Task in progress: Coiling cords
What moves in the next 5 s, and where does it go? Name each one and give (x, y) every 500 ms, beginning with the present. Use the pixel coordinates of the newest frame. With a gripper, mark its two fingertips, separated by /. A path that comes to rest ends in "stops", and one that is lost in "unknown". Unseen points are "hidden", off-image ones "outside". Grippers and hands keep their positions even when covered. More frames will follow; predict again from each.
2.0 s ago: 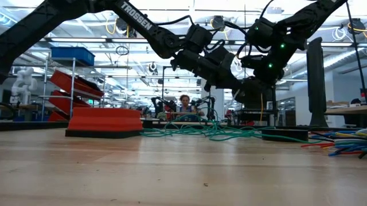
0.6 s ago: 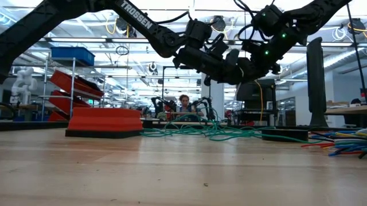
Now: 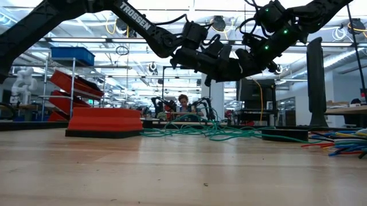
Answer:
black spool for white cord: (231, 69) (230, 62) (228, 61) (228, 61) (230, 62) (231, 63) (231, 64) (233, 67) (233, 71) stops
white cord: (239, 78) (233, 79) (232, 77) (233, 77) (235, 77) (235, 77) (235, 78) (238, 82) (258, 84) stops
robot's left gripper: (240, 78)/(242, 76) (231, 83)/(233, 82) (230, 86)/(232, 84) (232, 87)/(233, 85) (233, 89)/(235, 88) (232, 90)/(235, 90) (234, 91)/(236, 91) (235, 95)/(237, 96) (237, 100)/(239, 100) (238, 97)/(240, 98) (241, 92)/(243, 92)
robot's right gripper: (236, 78)/(236, 78) (233, 73)/(233, 73) (229, 71)/(229, 71) (229, 72)/(229, 72) (230, 73)/(230, 73) (229, 73)/(229, 73) (229, 74)/(229, 74) (232, 78)/(232, 78) stops

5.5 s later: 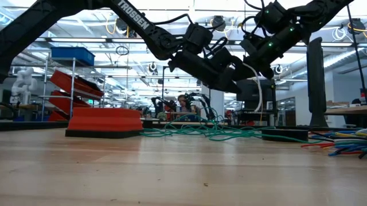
black spool for white cord: (232, 68) (234, 63) (235, 57) (237, 53) (237, 52) (237, 52) (237, 52) (236, 52) (236, 52) (236, 52) (239, 56)
white cord: (258, 82) (257, 75) (256, 69) (256, 63) (255, 63) (255, 63) (255, 63) (255, 63) (255, 64) (254, 66) (250, 72)
robot's left gripper: (239, 93)/(241, 94) (237, 91)/(242, 91) (239, 86)/(243, 83) (243, 74)/(241, 65) (255, 73)/(253, 61) (256, 89)/(258, 79) (250, 89)/(250, 80) (252, 89)/(252, 81) (253, 92)/(256, 86) (252, 93)/(255, 90) (237, 97)/(237, 97)
robot's right gripper: (232, 78)/(232, 78) (235, 72)/(235, 72) (237, 64)/(237, 64) (238, 66)/(238, 66) (237, 64)/(237, 64) (237, 64)/(237, 64) (238, 66)/(238, 66) (238, 66)/(238, 66) (237, 64)/(237, 64) (236, 64)/(236, 64) (239, 69)/(239, 69)

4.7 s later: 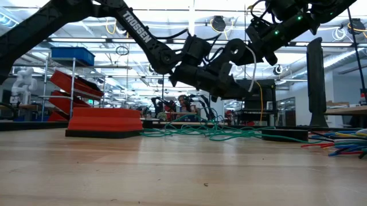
black spool for white cord: (236, 51) (240, 58) (247, 69) (252, 79) (254, 90) (252, 104) (250, 118) stops
white cord: (254, 67) (249, 74) (252, 84) (247, 85) (245, 91) (246, 102) (246, 113) (245, 115) (244, 117) (243, 118) (241, 119)
robot's left gripper: (249, 96)/(250, 95) (234, 98)/(234, 98) (232, 98)/(232, 98) (230, 90)/(230, 90) (231, 87)/(232, 87) (231, 99)/(231, 99) (242, 107)/(243, 107) (242, 112)/(243, 112) (241, 118)/(242, 118) (239, 120)/(240, 120) (238, 120)/(239, 119)
robot's right gripper: (236, 64)/(236, 64) (241, 72)/(241, 72) (251, 82)/(251, 82) (262, 90)/(262, 90) (258, 98)/(258, 98) (254, 109)/(254, 109) (258, 123)/(258, 123) (259, 128)/(259, 128) (256, 128)/(256, 128) (255, 131)/(254, 128) (250, 127)/(249, 125)

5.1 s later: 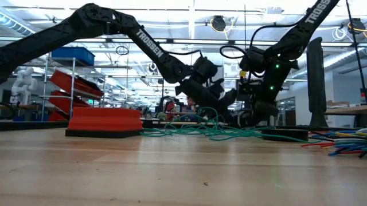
black spool for white cord: (248, 119) (241, 119) (240, 127) stops
white cord: (240, 119) (237, 121) (243, 126) (246, 128) (247, 128) (250, 128) stops
robot's left gripper: (236, 123)/(236, 123) (235, 128)/(237, 127) (234, 130)/(236, 130) (233, 131)/(237, 130) (233, 131)/(238, 130) (230, 117)/(236, 115) (224, 123)/(228, 122) (215, 104)/(218, 103) (174, 114)/(177, 113) (159, 89)/(161, 88) (146, 107)/(148, 107)
robot's right gripper: (248, 126)/(248, 125) (237, 119)/(237, 117) (236, 119)/(237, 118) (236, 117)/(237, 116) (242, 114)/(243, 114) (248, 122)/(248, 121) (247, 124)/(247, 123) (257, 126)/(258, 124) (262, 126)/(263, 124) (254, 107)/(256, 106) (231, 86)/(232, 87)

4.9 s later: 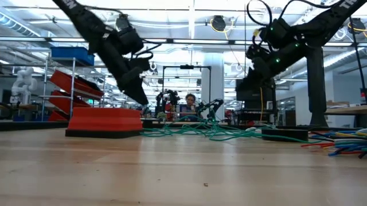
robot's left gripper: (145, 105)/(147, 104) (154, 97)/(158, 95) (159, 35)/(155, 26) (159, 11)/outside (162, 23)/(153, 9) (167, 61)/(164, 53) (139, 81)/(136, 82) (127, 94)/(126, 96) (134, 99)/(137, 100) (133, 113)/(140, 111) (139, 125)/(145, 117)
robot's right gripper: (236, 90)/(237, 91) (219, 66)/(219, 67) (202, 42)/(201, 44) (180, 34)/(181, 37) (165, 60)/(166, 61) (202, 102)/(200, 102) (227, 121)/(225, 120) (191, 98)/(189, 97) (176, 79)/(176, 78) (177, 76)/(178, 76) (176, 74)/(176, 73)

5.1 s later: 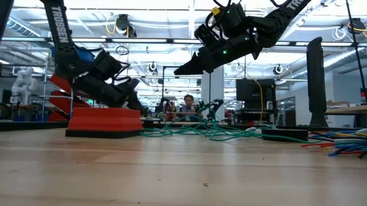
black spool for green cord: (143, 124) (144, 124) (145, 124) (146, 124) (145, 111) (143, 88) (141, 66) (149, 58) (159, 54) (151, 55) (151, 53)
robot's left gripper: (142, 123)/(149, 115) (150, 121)/(153, 118) (151, 122)/(153, 119) (149, 124)/(153, 119) (157, 116)/(157, 115) (150, 108)/(150, 108) (145, 60)/(145, 60) (149, 47)/(149, 47) (159, 47)/(159, 47) (151, 48)/(151, 48) (147, 37)/(147, 37)
robot's right gripper: (176, 74)/(176, 73) (177, 77)/(178, 77) (177, 78)/(178, 78) (180, 83)/(180, 83) (180, 83)/(181, 83) (182, 87)/(183, 87) (179, 79)/(179, 80) (177, 76)/(177, 76) (179, 79)/(179, 79) (181, 83)/(182, 83) (178, 63)/(176, 64)

